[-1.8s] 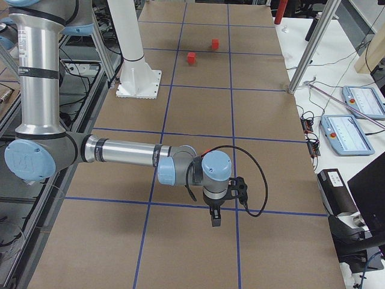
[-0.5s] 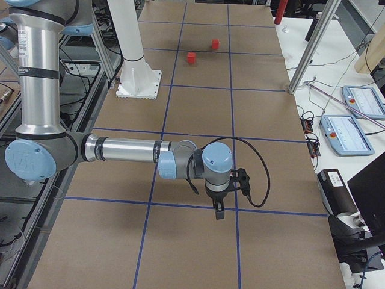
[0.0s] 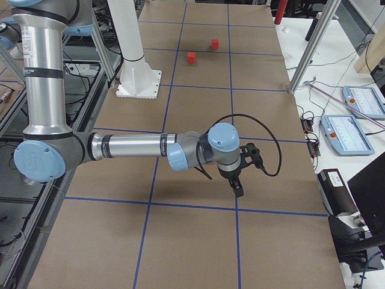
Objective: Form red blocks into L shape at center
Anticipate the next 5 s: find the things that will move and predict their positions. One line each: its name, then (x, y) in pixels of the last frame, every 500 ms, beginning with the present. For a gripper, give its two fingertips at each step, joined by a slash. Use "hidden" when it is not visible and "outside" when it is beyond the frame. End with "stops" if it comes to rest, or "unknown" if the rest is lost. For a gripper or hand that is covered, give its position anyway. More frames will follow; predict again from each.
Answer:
red block: hidden hidden (208, 158) (208, 158) (208, 158) (208, 157) (211, 152) (223, 118) (220, 104) (218, 92) (215, 83)
robot's right gripper: (229, 173)/(238, 193) (227, 162)/(239, 178) (218, 151)/(230, 164) (210, 149)/(221, 161) (204, 150)/(215, 162) (202, 153)/(211, 163) (205, 149)/(211, 156) (218, 115)/(221, 123) (218, 89)/(218, 96) (216, 81)/(216, 86) (213, 80)/(212, 85)

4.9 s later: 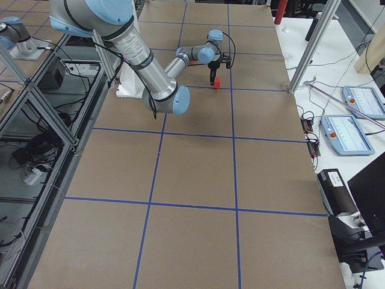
robot's left gripper: outside outside outside outside outside outside outside (229, 8)/(224, 13) (223, 24)/(221, 29) (219, 34)/(218, 40) (217, 39)/(216, 45)
robot's right gripper: (213, 80)/(212, 85) (213, 81)/(212, 86) (213, 82)/(212, 87) (212, 82)/(211, 87) (212, 82)/(211, 87) (213, 77)/(212, 86) (226, 74)/(225, 84) (242, 93)/(244, 105) (248, 118)/(253, 132) (244, 131)/(249, 146) (243, 133)/(248, 147)

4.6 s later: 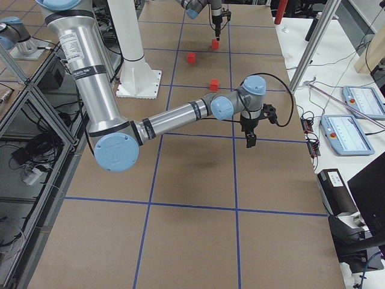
red block: (215, 44) (216, 44) (216, 45) (217, 45) (230, 45) (225, 50) (220, 56) (220, 63) (218, 70) (213, 75) (213, 77)
robot's left gripper: (218, 36)/(217, 42) (216, 39)/(215, 45) (215, 43)/(213, 48) (217, 45)/(215, 48) (231, 44)/(226, 48) (229, 49)/(224, 53) (223, 56)/(216, 58) (225, 63)/(218, 63) (222, 71)/(215, 70) (216, 77)/(209, 75) (215, 78)/(208, 77)
robot's right gripper: (244, 132)/(249, 147) (243, 133)/(248, 148) (243, 133)/(248, 148) (243, 133)/(248, 147) (243, 133)/(248, 148) (241, 137)/(246, 152) (239, 141)/(244, 156) (238, 142)/(242, 157) stops

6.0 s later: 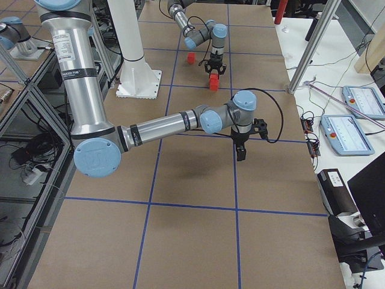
robot's left gripper: (217, 80)/(209, 79) (217, 80)/(209, 80) (217, 81)/(209, 80) (217, 81)/(210, 81) (218, 82)/(210, 81) (218, 82)/(209, 81) (219, 81)/(206, 80) (221, 77)/(208, 77) (226, 67)/(214, 68) (223, 56)/(212, 59) (212, 48)/(208, 53)

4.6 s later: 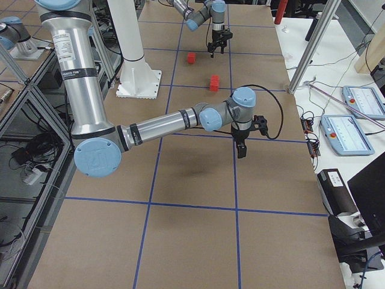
robot's left gripper: (221, 55)/(211, 59) (210, 46)/(207, 51) (200, 49)/(198, 55) (191, 51)/(188, 58) (190, 53)/(187, 60) (190, 53)/(187, 60) (191, 53)/(188, 60) (191, 54)/(188, 60) (191, 55)/(189, 60) (191, 55)/(190, 59) (195, 56)/(194, 60)

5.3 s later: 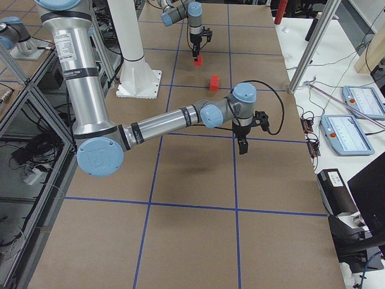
red block: (198, 60) (200, 66) (201, 72) (203, 77) (204, 79) (204, 81) (205, 82) (205, 82) stops
robot's left gripper: (197, 58)/(196, 63) (200, 66)/(199, 71) (202, 71)/(200, 76) (202, 74)/(200, 79) (203, 76)/(201, 81) (203, 77)/(202, 82) (203, 78)/(202, 83) (204, 78)/(202, 84) (204, 79)/(203, 84) stops

